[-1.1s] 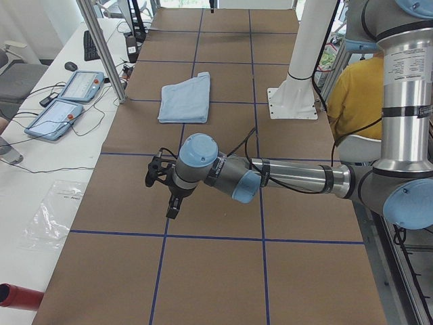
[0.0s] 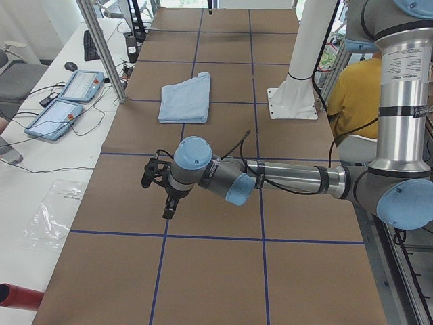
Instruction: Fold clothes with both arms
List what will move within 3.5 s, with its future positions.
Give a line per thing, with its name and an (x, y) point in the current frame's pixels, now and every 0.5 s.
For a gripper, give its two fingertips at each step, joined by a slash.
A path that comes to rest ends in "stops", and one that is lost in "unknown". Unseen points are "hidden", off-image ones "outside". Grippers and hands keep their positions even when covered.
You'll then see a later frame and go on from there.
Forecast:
robot's left gripper: (167, 213)/(175, 190) (168, 215)/(175, 192) (166, 211)/(174, 188) (166, 208)/(174, 185) (166, 203)/(175, 181) (167, 202)/(176, 179) stops

